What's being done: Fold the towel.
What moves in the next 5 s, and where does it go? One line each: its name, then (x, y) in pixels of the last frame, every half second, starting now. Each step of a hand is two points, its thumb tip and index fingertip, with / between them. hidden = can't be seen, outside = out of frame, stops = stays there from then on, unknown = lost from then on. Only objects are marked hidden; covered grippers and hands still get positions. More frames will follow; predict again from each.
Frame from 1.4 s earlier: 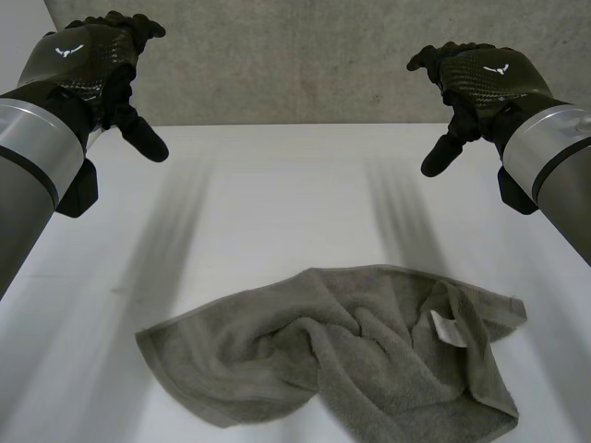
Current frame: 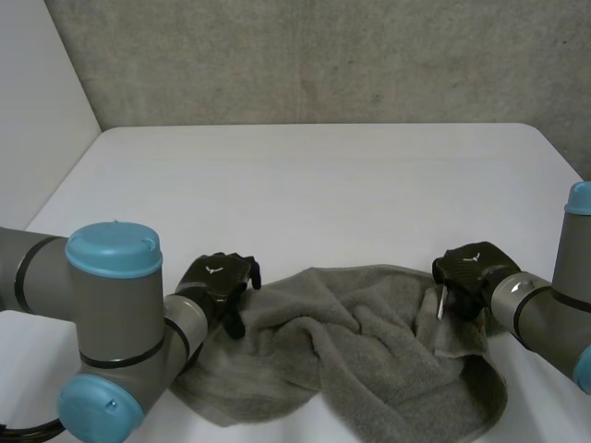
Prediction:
grey towel: (344, 351) (323, 314) (303, 278) (292, 257) (295, 260) (297, 263) (297, 264) (297, 264) (297, 264) (297, 264) (280, 159)
left robot hand: (237, 333)/(257, 285) (230, 331)/(252, 287) (222, 328)/(248, 289) (203, 323)/(231, 281) (167, 314)/(195, 256) (153, 321)/(181, 260) (160, 325)/(185, 280) (160, 328)/(186, 281) (169, 317)/(185, 294) (174, 318)/(187, 297) (77, 95)/(99, 76)
right robot hand: (459, 311)/(438, 281) (454, 302)/(431, 273) (449, 293)/(424, 264) (438, 279)/(412, 248) (420, 256)/(391, 220) (402, 246)/(374, 211) (391, 250)/(365, 219) (387, 248)/(363, 218) (380, 242)/(362, 221) (381, 237)/(367, 221) (468, 56)/(452, 40)

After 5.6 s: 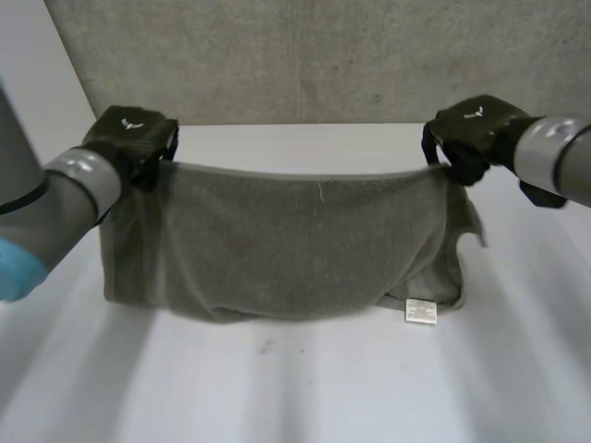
grey towel: (286, 242) (309, 88) (304, 168) (297, 216) (289, 215) (280, 214) (280, 196) (295, 239) (307, 146) (309, 150) (309, 217)
left robot hand: (152, 181)/(168, 161) (120, 18)/(134, 11) (147, 135)/(162, 117) (161, 204)/(177, 180) (156, 203)/(171, 180) (151, 202)/(166, 180) (139, 180)/(155, 156) (138, 199)/(155, 178) (115, 89)/(130, 81) (142, 153)/(157, 137) (167, 271)/(182, 248)
right robot hand: (454, 176)/(433, 163) (469, 53)/(450, 26) (434, 205)/(409, 167) (416, 291)/(390, 249) (425, 275)/(404, 242) (433, 259)/(417, 235) (485, 178)/(468, 159) (510, 182)/(491, 171) outside (458, 250)/(442, 234) (480, 253)/(464, 237)

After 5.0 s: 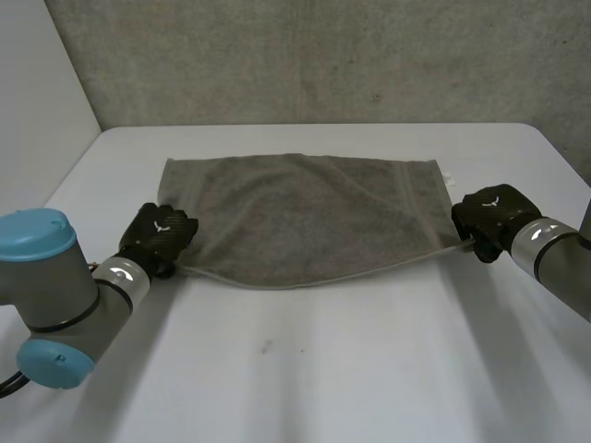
grey towel: (309, 217) (311, 217) (319, 251) (321, 248) (323, 245) (330, 245) (349, 249) (367, 252) (333, 257) (319, 258) (309, 258)
left robot hand: (167, 271)/(182, 248) (149, 280)/(163, 256) (125, 320)/(151, 293) (147, 274)/(175, 233) (170, 228)/(199, 172) (168, 230)/(199, 163) (162, 253)/(194, 180) (156, 276)/(189, 198) (154, 287)/(187, 206) (154, 286)/(187, 205) (158, 290)/(191, 209)
right robot hand: (480, 253)/(464, 237) (492, 254)/(477, 238) (526, 316)/(507, 303) (506, 271)/(484, 236) (487, 226)/(462, 170) (486, 215)/(459, 155) (481, 202)/(458, 162) (476, 190)/(457, 168) (321, 269)/(292, 241) (387, 294)/(363, 268) (349, 261)/(319, 226)

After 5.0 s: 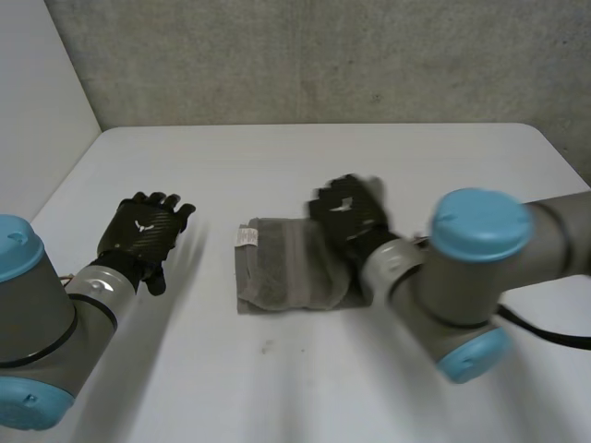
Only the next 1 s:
grey towel: (309, 258) (297, 264) (297, 264)
left robot hand: (158, 290)/(191, 209) (161, 255)/(184, 167) (278, 274)/(303, 190)
right robot hand: (349, 261)/(319, 226) (304, 282)/(248, 210) (360, 261)/(338, 184)

